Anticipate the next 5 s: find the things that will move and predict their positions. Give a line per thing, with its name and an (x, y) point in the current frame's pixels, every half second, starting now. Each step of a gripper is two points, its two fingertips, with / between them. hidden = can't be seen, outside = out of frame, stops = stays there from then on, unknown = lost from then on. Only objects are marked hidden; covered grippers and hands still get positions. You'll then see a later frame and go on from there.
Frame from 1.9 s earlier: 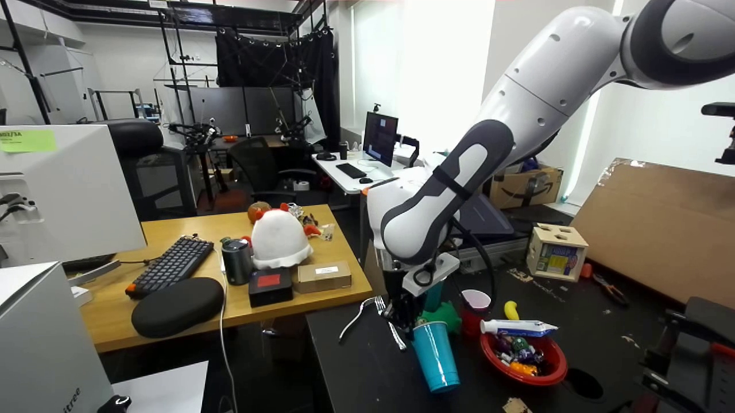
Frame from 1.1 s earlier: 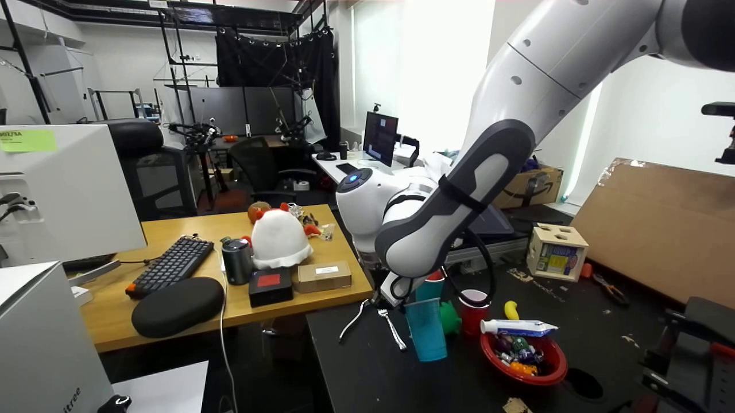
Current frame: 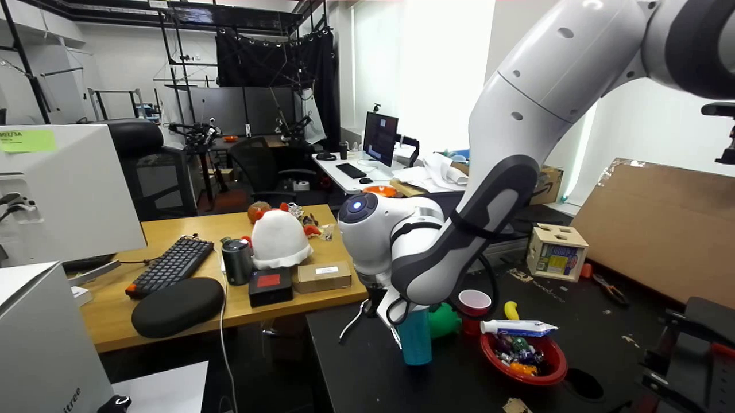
blue plastic cup: (415, 333) (387, 335) (378, 332) (375, 331) (372, 329) (370, 328) (380, 331) stops
gripper: (392, 313)/(391, 314) (362, 320)/(361, 321) (351, 318)/(350, 319) (355, 306)/(354, 307) (340, 292)/(339, 293) (349, 304)/(347, 306) (368, 310)/(366, 312) (367, 315)/(366, 316) (360, 319)/(359, 321) (365, 312)/(353, 330) (371, 299)/(349, 331)

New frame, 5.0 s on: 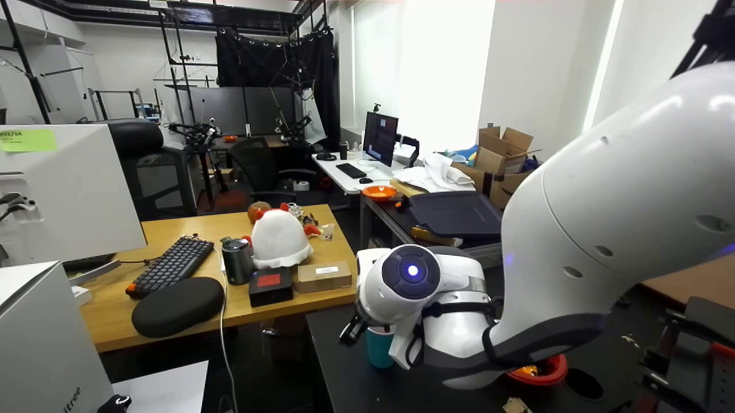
gripper: (371, 299)/(349, 331) (383, 281)/(358, 310) (420, 254)/(392, 280) (469, 218)/(434, 242) (492, 204)/(446, 216) (528, 212)/(476, 213) (560, 232)/(519, 243) (601, 213)/(580, 235) (580, 178)/(569, 203) (568, 180)/(554, 203) (568, 180)/(554, 203)

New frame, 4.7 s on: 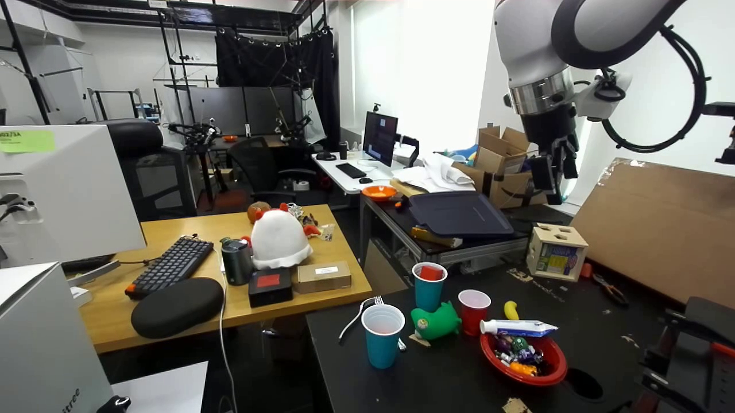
gripper: (568, 180)/(554, 203) (568, 180)/(554, 203) (561, 185)/(546, 207) (510, 212)/(490, 225) (470, 230)/(447, 237) (447, 246)/(421, 250) (438, 264)/(409, 265) (440, 273)/(409, 275) (445, 277)/(417, 282) (435, 272)/(413, 285) (433, 273)/(416, 289)

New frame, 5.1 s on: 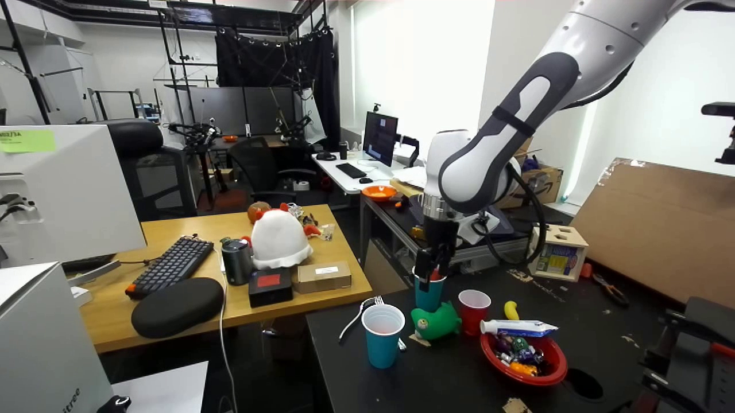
gripper: (440, 275)/(424, 289) (469, 277)/(449, 286) (501, 290)/(473, 289) (518, 301)/(485, 293) (532, 304)/(497, 292) (539, 314)/(503, 303) (549, 322)/(513, 314) (543, 313)/(509, 304) (532, 307)/(499, 298) (526, 312)/(493, 303) (512, 311)/(495, 306)

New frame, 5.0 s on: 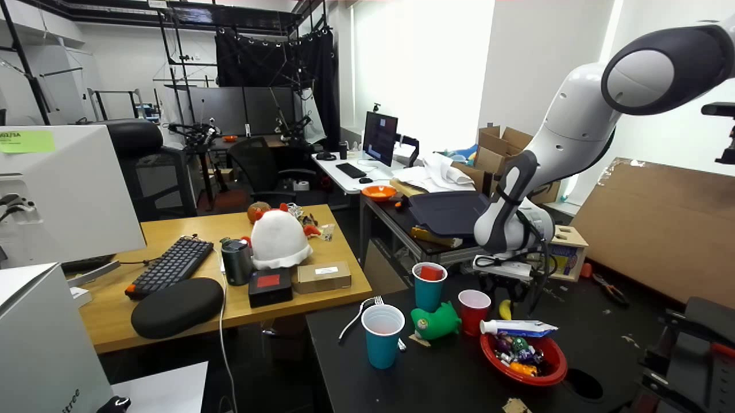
yellow toy banana: (508, 313) (503, 291) (499, 269) (467, 233) (430, 223) (397, 229) (383, 255) (383, 281) (385, 298) (387, 308) (389, 312)
gripper: (512, 311)/(495, 306) (510, 307)/(499, 305) (504, 271)/(494, 268) (468, 232)/(458, 230) (427, 220)/(417, 218) (393, 226)/(383, 225) (375, 255)/(365, 255) (373, 282)/(364, 283) (377, 301)/(368, 304) (379, 311)/(371, 315) (382, 315)/(374, 320)

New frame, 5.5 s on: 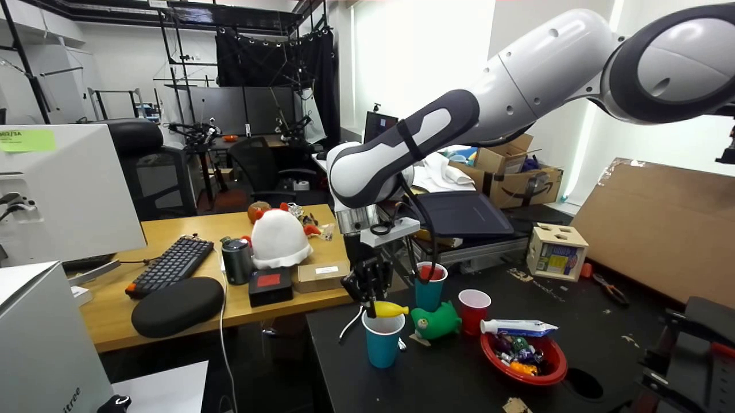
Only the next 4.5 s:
yellow toy banana: (386, 310) (386, 311) (389, 310) (390, 317) (388, 330) stops
gripper: (380, 312)/(372, 317) (381, 313)/(372, 318) (384, 312)/(375, 318) (387, 309)/(375, 318) (394, 300)/(365, 319) (395, 291)/(365, 309) (411, 261)/(383, 273) (434, 230)/(413, 240) (455, 206)/(435, 214) (475, 178)/(455, 184)

